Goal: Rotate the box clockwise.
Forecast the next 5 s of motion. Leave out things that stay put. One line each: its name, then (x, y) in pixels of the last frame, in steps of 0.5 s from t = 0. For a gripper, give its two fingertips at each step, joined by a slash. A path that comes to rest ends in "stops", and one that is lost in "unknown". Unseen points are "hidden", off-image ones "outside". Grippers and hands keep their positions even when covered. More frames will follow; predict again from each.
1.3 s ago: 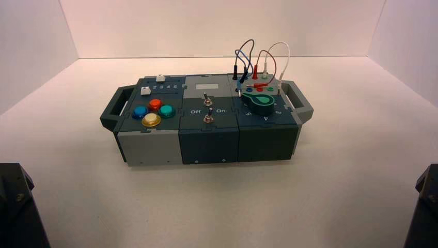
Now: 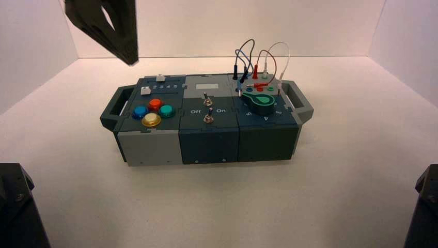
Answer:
control box with buttons, switches and wires: (207, 118) (207, 118) (207, 118) (207, 118) (207, 117) (206, 116) (208, 116) (213, 115) (220, 113) (227, 111) (227, 111)
robot's left gripper: (124, 59)/(124, 59) (162, 116)/(162, 116) (172, 142)/(172, 143) (178, 153)/(178, 153) (174, 153)/(174, 153) (161, 142)/(161, 142) (153, 131)/(153, 131) (148, 119)/(149, 119) (158, 99)/(158, 99) (170, 85)/(170, 85) (161, 67)/(161, 67)
robot's right gripper: outside (250, 35)/(251, 35) (244, 63)/(245, 63) (243, 80)/(243, 80) (246, 79)/(247, 79) (252, 83)/(253, 83) (261, 90)/(261, 90) (266, 95)/(267, 95) (267, 105)/(267, 105) (248, 92)/(249, 92) (254, 89)/(255, 89)

